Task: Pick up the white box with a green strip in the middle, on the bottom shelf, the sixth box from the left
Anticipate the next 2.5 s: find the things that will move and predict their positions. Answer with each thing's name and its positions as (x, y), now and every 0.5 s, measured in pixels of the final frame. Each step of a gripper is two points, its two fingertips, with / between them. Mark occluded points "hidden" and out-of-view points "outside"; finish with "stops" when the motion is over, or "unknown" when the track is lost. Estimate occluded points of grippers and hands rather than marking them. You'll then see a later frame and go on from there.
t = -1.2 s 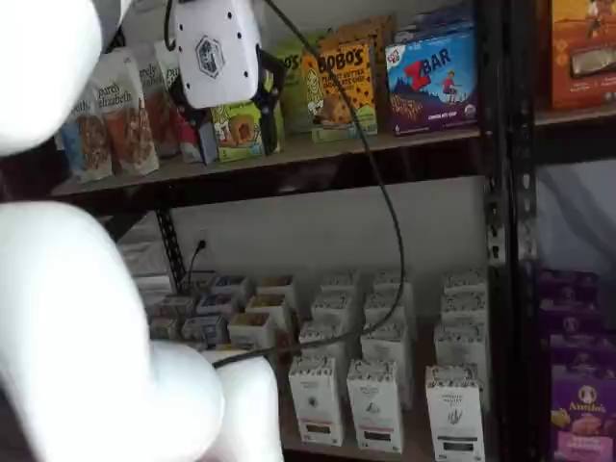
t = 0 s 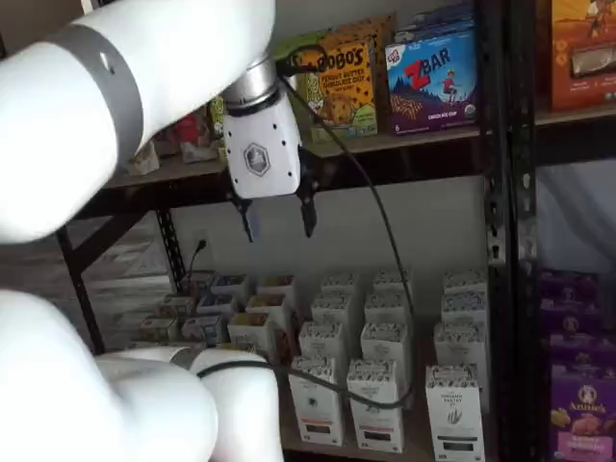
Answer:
gripper: (257, 229)/(309, 225) (281, 280)/(329, 278) (300, 326)/(347, 323) (315, 353)/(358, 350) (337, 366)/(379, 364) (369, 377)/(410, 376)

